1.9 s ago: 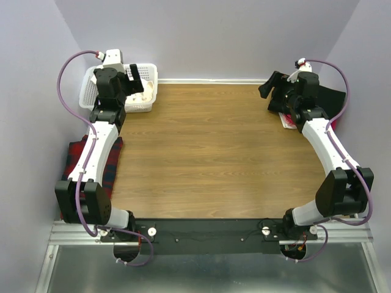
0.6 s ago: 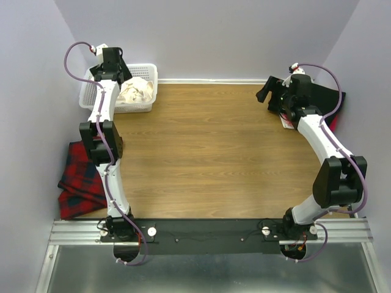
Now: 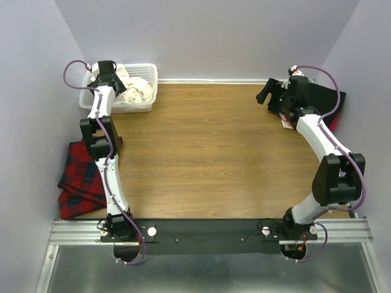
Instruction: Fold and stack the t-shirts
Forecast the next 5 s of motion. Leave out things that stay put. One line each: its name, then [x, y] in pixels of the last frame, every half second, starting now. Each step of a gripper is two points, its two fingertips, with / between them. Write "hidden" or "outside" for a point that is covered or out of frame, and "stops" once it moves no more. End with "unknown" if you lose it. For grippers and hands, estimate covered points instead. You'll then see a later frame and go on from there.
white t-shirt: [127, 87] [127, 87] [128, 84] [140, 62] [180, 49] [199, 106] [201, 123] [199, 131] [194, 130] [195, 126] [202, 115]
robot's left gripper: [103, 101]/[117, 92] [112, 95]/[112, 95] [112, 70]/[112, 70] [134, 30]/[134, 30] [159, 3]/[159, 3] [210, 98]/[210, 98] [196, 102]/[196, 102] [182, 97]/[182, 97] [172, 98]/[172, 98] [163, 97]/[163, 97] [164, 89]/[164, 89]
robot's right gripper: [258, 97]/[274, 102] [258, 98]/[274, 104] [258, 100]/[275, 106] [261, 98]/[278, 104] [262, 96]/[279, 103] [267, 98]/[283, 105] [260, 108]/[276, 115] [222, 138]/[234, 137] [206, 151]/[212, 149] [224, 140]/[224, 140] [259, 109]/[259, 109]

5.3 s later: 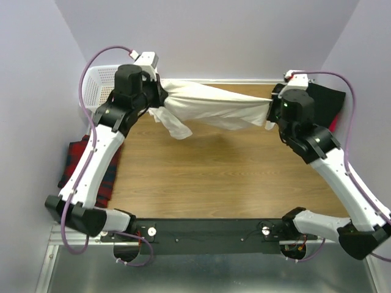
white t-shirt: [206, 106] [215, 140] [214, 147] [222, 145] [227, 144] [229, 143] [229, 143] [229, 142] [221, 136] [210, 133] [197, 130]
robot's left gripper: [166, 93]/[166, 93] [174, 121]/[174, 121] [161, 129]/[175, 128] [168, 126]/[183, 127] [192, 153]/[206, 156] [220, 163]/[235, 165] [208, 170]/[223, 171] [205, 164]/[205, 164] [158, 108]/[158, 108] [144, 103]/[144, 103] [137, 96]/[137, 96]
robot's right gripper: [273, 102]/[273, 102] [279, 116]/[279, 116] [262, 137]/[262, 137] [273, 122]/[273, 122] [265, 116]/[265, 116] [261, 118]/[261, 118] [260, 117]/[260, 117] [260, 118]/[260, 118] [262, 119]/[262, 119] [262, 118]/[271, 122] [266, 129]/[274, 132]

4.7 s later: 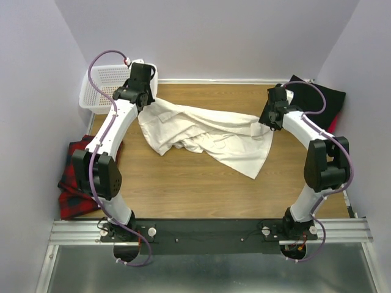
white t-shirt: [206, 133] [195, 129] [195, 129] [195, 129] [195, 129] [195, 129] [195, 129] [196, 106] [197, 83] [192, 88] [201, 107]
robot's left gripper: [143, 99]/[143, 99] [137, 95]/[137, 95] [138, 96]/[138, 96] [138, 96]/[138, 96] [138, 96]/[138, 96] [137, 97]/[137, 97] [137, 97]/[137, 97] [133, 71]/[133, 71] [109, 31]/[109, 31] [77, 13]/[77, 13] [121, 10]/[121, 10]
robot's right gripper: [263, 122]/[273, 126] [260, 130]/[267, 132] [250, 133]/[255, 135] [247, 129]/[251, 130] [247, 130]/[248, 130] [245, 132]/[250, 134] [248, 133]/[248, 133] [279, 77]/[279, 77] [305, 47]/[305, 47] [343, 41]/[343, 41] [304, 51]/[304, 51]

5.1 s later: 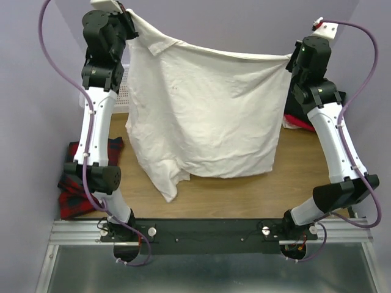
white t-shirt: [203, 111] [192, 80] [189, 88] [193, 147] [205, 170] [206, 166] [206, 165] [206, 165] [206, 165] [207, 165] [210, 164]
robot's left gripper: [128, 11]/[128, 11] [115, 0]/[115, 0] [68, 16]/[68, 16] [133, 38]/[133, 38] [179, 97]/[179, 97] [167, 79]/[184, 79] [176, 100]/[190, 100] [184, 113]/[192, 112] [189, 115]/[190, 115] [197, 108]/[197, 108] [201, 93]/[210, 94]
robot's right gripper: [300, 54]/[300, 54] [314, 48]/[314, 48] [349, 62]/[349, 62] [312, 86]/[312, 86] [276, 129]/[278, 129] [269, 105]/[284, 111] [259, 111]/[274, 116] [257, 114]/[272, 119] stops

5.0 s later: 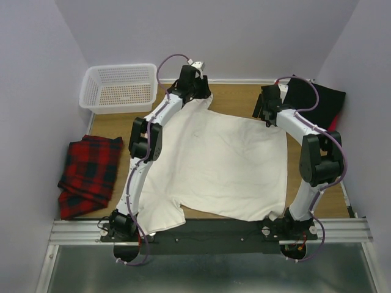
white t-shirt: [210, 164] [210, 164] [209, 164] [208, 163] [207, 163] [206, 160] [209, 150] [210, 145] stops
robot's left gripper: [203, 93]/[209, 93] [192, 98]/[206, 99] [180, 103]/[194, 103] [175, 102]/[186, 101] [165, 97]/[174, 94] [164, 93]/[173, 90] [163, 88]/[172, 86] [164, 93]/[174, 92] [163, 109]/[174, 108] [165, 143]/[184, 139] [170, 176]/[188, 172]
robot's right gripper: [259, 115]/[274, 119] [259, 117]/[275, 121] [257, 121]/[272, 125] [254, 122]/[269, 127] [251, 126]/[266, 131] [250, 130]/[264, 134] [246, 115]/[260, 119] [245, 109]/[259, 112] [254, 104]/[269, 108] [264, 129]/[280, 134] [259, 141]/[274, 147]

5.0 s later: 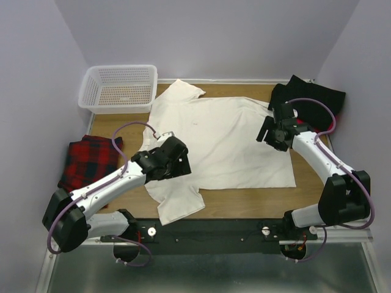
robot's left gripper: [171, 174]/[189, 170] [165, 175]/[182, 168] [152, 170]/[167, 163] [147, 160]/[163, 153] [141, 159]/[157, 153] [147, 170]/[164, 165] [155, 190]/[168, 188] [164, 196]/[175, 192] [173, 214]/[183, 209] [166, 218]/[175, 210] [169, 210]/[176, 204]
robot's right gripper: [260, 140]/[275, 146] [258, 158]/[273, 165] [257, 164]/[272, 170] [257, 161]/[272, 167] [256, 159]/[271, 165] [257, 156]/[272, 162] [258, 159]/[273, 165] stops

